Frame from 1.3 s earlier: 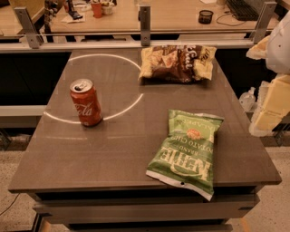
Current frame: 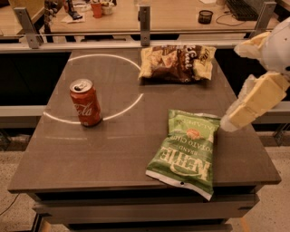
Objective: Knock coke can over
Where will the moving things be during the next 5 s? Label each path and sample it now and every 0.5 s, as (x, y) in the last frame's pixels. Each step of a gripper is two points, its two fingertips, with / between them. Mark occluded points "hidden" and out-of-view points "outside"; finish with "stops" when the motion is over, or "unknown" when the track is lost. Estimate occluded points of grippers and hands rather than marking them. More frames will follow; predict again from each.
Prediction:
robot gripper: (224, 125)/(237, 49) (192, 129)/(207, 57) (162, 130)/(180, 63) (143, 130)/(163, 67) (134, 127)/(156, 67) (116, 123)/(138, 69) (100, 122)/(123, 71) (86, 123)/(109, 75) (77, 120)/(99, 77) (71, 115)/(90, 79) (64, 111)/(82, 81)

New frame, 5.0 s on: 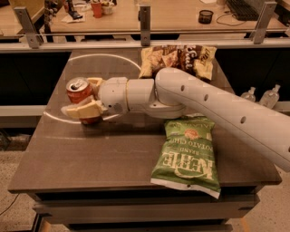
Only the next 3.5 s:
red Coca-Cola can: (84, 101) (94, 80) (104, 60) (126, 61) (143, 68) (155, 81) (159, 93) (159, 96)
robot gripper: (64, 111)/(82, 81) (76, 91)/(89, 60) (88, 72)/(97, 39) (115, 76)/(117, 45) (137, 85)/(138, 58) (152, 99)/(153, 74) (156, 111)/(156, 87) (157, 114)/(157, 89)

